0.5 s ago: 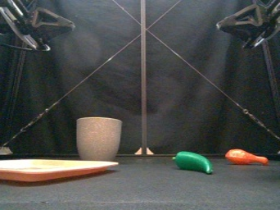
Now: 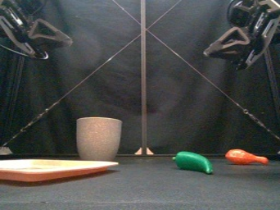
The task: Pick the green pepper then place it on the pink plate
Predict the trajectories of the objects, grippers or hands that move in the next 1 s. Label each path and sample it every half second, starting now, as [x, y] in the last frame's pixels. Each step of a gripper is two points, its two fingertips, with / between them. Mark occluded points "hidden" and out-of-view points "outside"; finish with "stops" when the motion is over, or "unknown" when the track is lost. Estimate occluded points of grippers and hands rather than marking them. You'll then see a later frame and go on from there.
right gripper: [205, 52]/[206, 55] [194, 92]/[195, 106] [187, 120]/[192, 137]

